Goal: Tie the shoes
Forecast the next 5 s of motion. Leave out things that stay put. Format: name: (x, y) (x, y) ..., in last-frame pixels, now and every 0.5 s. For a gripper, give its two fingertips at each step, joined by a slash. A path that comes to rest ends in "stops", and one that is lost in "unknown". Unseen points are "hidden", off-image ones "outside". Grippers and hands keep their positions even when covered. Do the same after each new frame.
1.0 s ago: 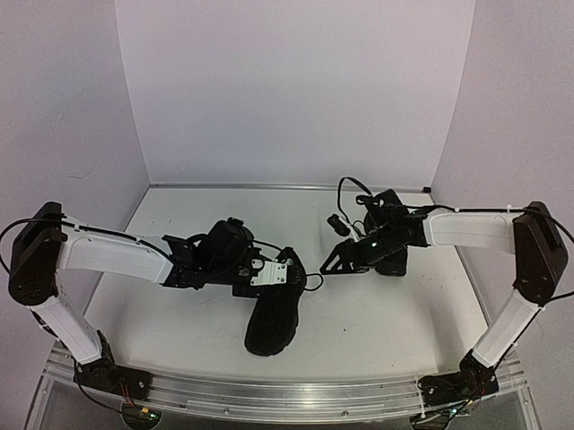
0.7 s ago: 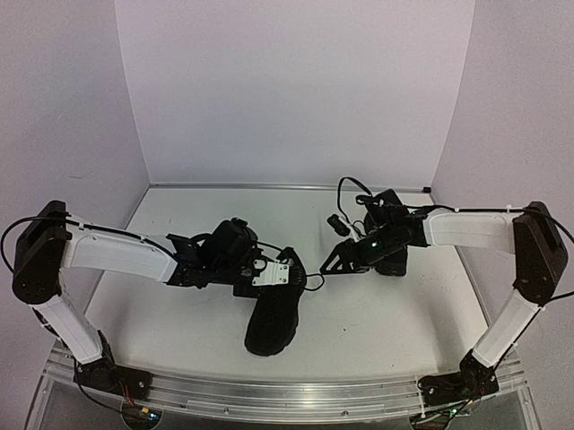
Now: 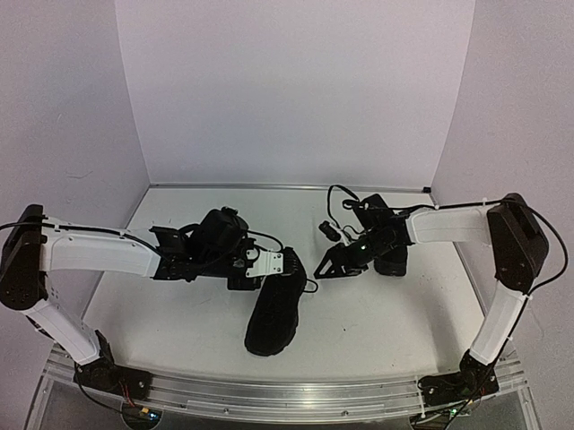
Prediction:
left gripper: (260, 287)/(260, 284) (246, 287)/(246, 284) (238, 286)/(238, 283) (235, 290)/(236, 285) (234, 292)/(236, 287) (241, 286)/(241, 282) (248, 280)/(247, 277) (255, 269)/(254, 266) (253, 264)/(252, 262) (247, 263)/(246, 262) (244, 261)/(243, 259)
right gripper: (314, 275)/(316, 278) (299, 269)/(303, 276) (299, 271)/(303, 281) (301, 274)/(304, 284) (302, 276)/(303, 286) (296, 272)/(298, 280) (292, 270)/(293, 275) (292, 270)/(294, 275) (299, 269)/(301, 271) (310, 273)/(312, 275) (314, 271)/(316, 274)

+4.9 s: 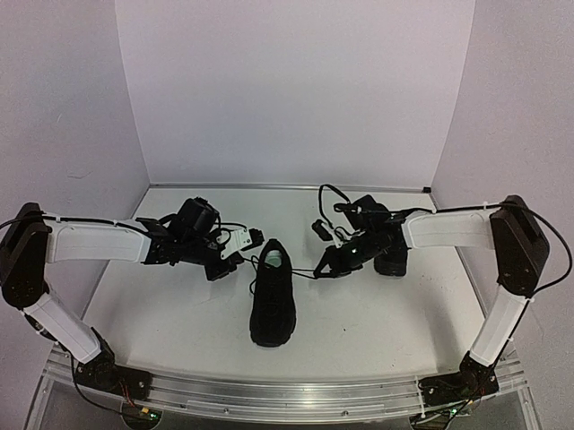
black lace-up shoe: (273, 296) (273, 293) (277, 287) (277, 287) (277, 287) (278, 287) (325, 269) (325, 269) (308, 251) (290, 242) (281, 241)
left gripper: (244, 261)/(243, 259) (245, 261)/(244, 259) (247, 258)/(246, 256) (246, 271)/(242, 262) (239, 271)/(241, 266) (251, 325)/(257, 317) (336, 302)/(342, 294) (285, 218)/(291, 209) (278, 238)/(284, 228) (264, 247)/(270, 237) (245, 235)/(250, 226)
right gripper: (314, 274)/(316, 277) (317, 261)/(318, 264) (322, 262)/(324, 266) (312, 257)/(314, 260) (316, 241)/(318, 245) (338, 245)/(339, 248) (362, 250)/(363, 254) (355, 290)/(357, 293) (322, 259)/(324, 263) (309, 249)/(311, 253) (310, 246)/(312, 250)

